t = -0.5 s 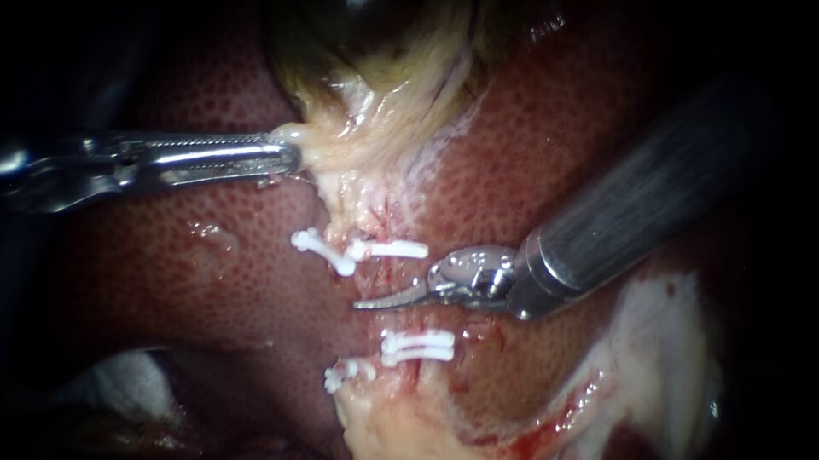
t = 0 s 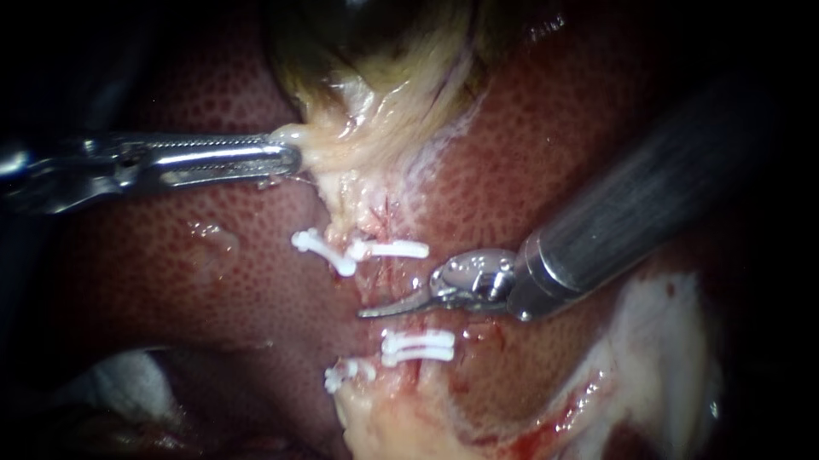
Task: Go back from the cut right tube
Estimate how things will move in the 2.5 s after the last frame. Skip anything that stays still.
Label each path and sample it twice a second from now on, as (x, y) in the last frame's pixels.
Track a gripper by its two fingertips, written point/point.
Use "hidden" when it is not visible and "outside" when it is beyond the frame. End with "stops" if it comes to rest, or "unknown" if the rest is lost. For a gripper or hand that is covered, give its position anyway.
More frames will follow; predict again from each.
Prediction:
green gallbladder with pale neck: (376, 77) (376, 77) (376, 77) (376, 77) (382, 77) (393, 79)
left gripper: (298, 149)/(299, 165) (298, 149)/(299, 165) (297, 149)/(299, 165) (297, 149)/(298, 165) (325, 164)/(326, 179) (369, 178)/(370, 192)
right gripper: (361, 312)/(358, 316) (372, 298)/(376, 332) (433, 291)/(439, 341) (498, 250)/(504, 312) (515, 224)/(523, 292) (513, 223)/(521, 292)

